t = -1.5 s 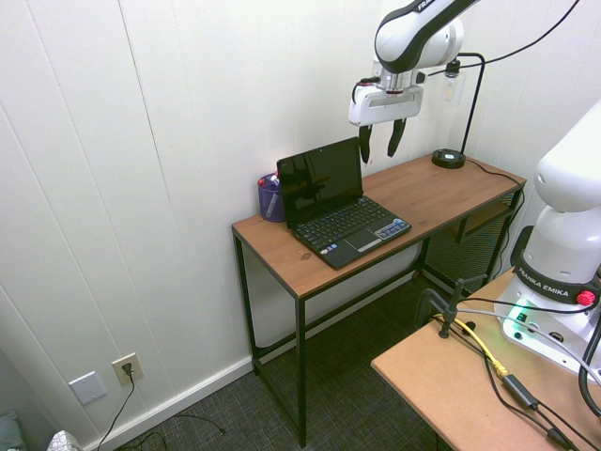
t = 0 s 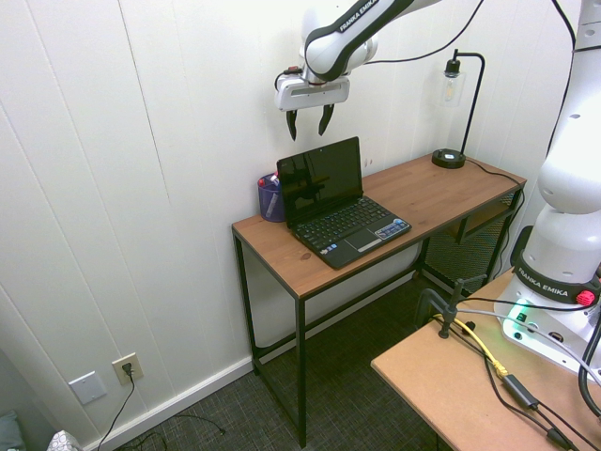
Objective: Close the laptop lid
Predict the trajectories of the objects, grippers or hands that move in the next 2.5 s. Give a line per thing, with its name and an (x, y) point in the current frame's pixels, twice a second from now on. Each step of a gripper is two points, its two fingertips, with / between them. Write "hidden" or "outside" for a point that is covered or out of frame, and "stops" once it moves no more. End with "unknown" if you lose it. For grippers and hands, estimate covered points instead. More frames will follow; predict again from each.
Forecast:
black laptop: (338, 204) (338, 204) (338, 204) (338, 205) (343, 214) (349, 224)
robot gripper: (294, 140)/(321, 135) (301, 149)/(317, 146) (307, 151)/(316, 149) (314, 155)/(317, 154) (335, 175)/(338, 174) (356, 196)/(358, 195)

